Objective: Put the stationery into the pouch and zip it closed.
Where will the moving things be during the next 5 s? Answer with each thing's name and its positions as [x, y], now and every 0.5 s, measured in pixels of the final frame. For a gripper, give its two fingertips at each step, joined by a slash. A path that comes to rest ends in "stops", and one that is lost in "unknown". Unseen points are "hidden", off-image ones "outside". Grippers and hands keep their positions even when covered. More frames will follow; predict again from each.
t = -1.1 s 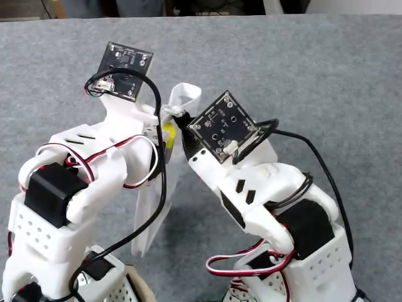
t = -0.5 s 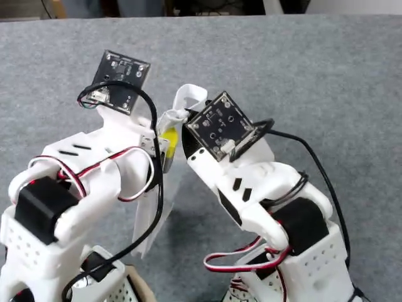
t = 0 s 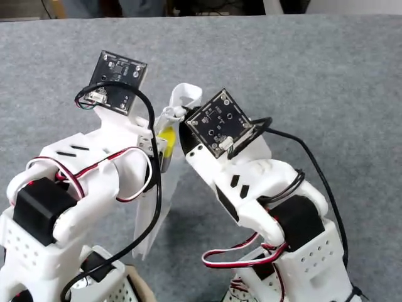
translucent mesh zipper pouch: [158, 180] [159, 181] [161, 190] [165, 194] [174, 178] [182, 169] [231, 165] [242, 175] stops
left gripper: [171, 128]/[165, 125] [173, 129]/[167, 126] [180, 134]/[174, 130] [186, 139]/[180, 135] [187, 141]/[181, 137] [192, 133]/[186, 130] [215, 145]/[183, 128] [170, 118]/[153, 114] [141, 115]/[133, 113] [125, 142]/[120, 141] [110, 171]/[105, 171]
right gripper: [182, 111]/[187, 107] [186, 109]/[191, 105] [213, 98]/[218, 95] [255, 90]/[261, 86] [289, 103]/[295, 100] [299, 103]/[305, 100] [280, 107]/[338, 90] [275, 112]/[327, 100] [276, 124]/[314, 116] [276, 148]/[295, 144] [278, 168]/[286, 167]

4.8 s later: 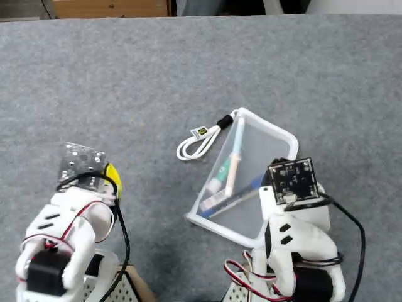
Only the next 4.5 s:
left gripper: [111, 164]/[106, 164] [108, 183]/[103, 182] [109, 189]/[104, 188] [109, 194]/[104, 192] [108, 195]/[103, 194] [106, 195]/[100, 194] stops
right gripper: [276, 160]/[285, 159] [282, 180]/[288, 179] [282, 190]/[288, 189] [282, 195]/[287, 194] stops

